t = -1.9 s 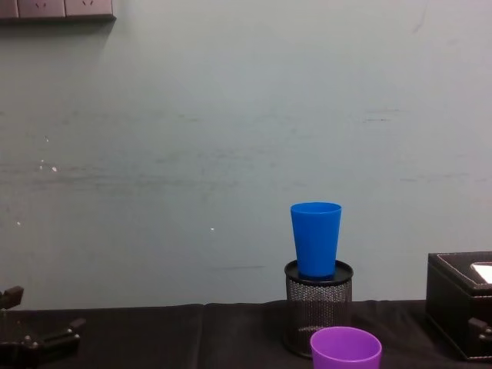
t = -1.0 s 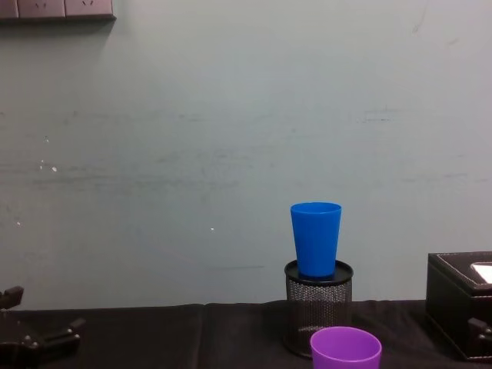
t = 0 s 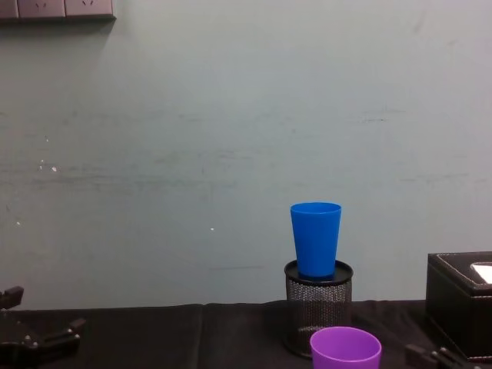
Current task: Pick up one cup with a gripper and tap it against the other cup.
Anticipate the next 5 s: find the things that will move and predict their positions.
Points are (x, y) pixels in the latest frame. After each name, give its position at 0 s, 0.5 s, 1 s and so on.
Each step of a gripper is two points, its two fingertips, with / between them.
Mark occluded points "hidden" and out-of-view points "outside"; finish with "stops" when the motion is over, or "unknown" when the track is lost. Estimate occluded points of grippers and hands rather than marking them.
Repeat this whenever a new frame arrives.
purple plastic cup: (346, 367) (340, 367) (337, 367) (340, 344) (348, 311) (358, 304) stops
right gripper: (409, 354)/(465, 332) (340, 363)/(399, 338) (303, 367)/(361, 341) (303, 337)/(360, 317) (314, 296)/(371, 281) (323, 287)/(379, 272) stops

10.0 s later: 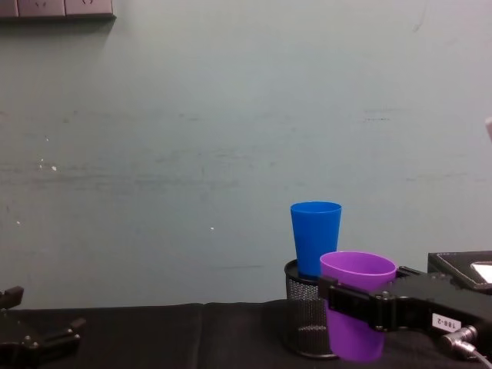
purple plastic cup: (357, 304) (357, 303) (342, 284) (328, 264) (337, 258) stops
right gripper: (322, 287)/(378, 272) (321, 286)/(377, 271) (310, 266)/(362, 256) (298, 246)/(347, 241) (307, 240)/(354, 234) stops

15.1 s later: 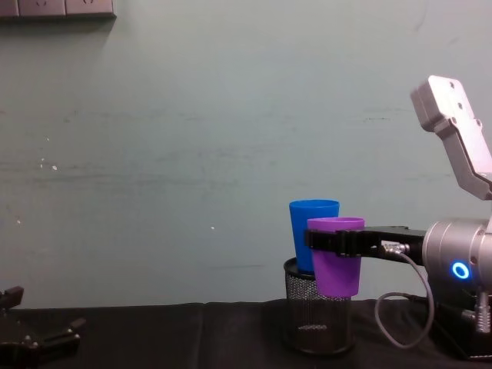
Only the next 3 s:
purple plastic cup: (337, 255) (337, 264) (337, 272) (346, 331) (342, 362) (342, 367) (345, 367)
right gripper: (307, 238)/(353, 232) (306, 245)/(354, 239) (306, 252)/(355, 246) (314, 316)/(367, 302) (304, 330)/(361, 312) (351, 280)/(414, 268) (397, 289)/(463, 277)

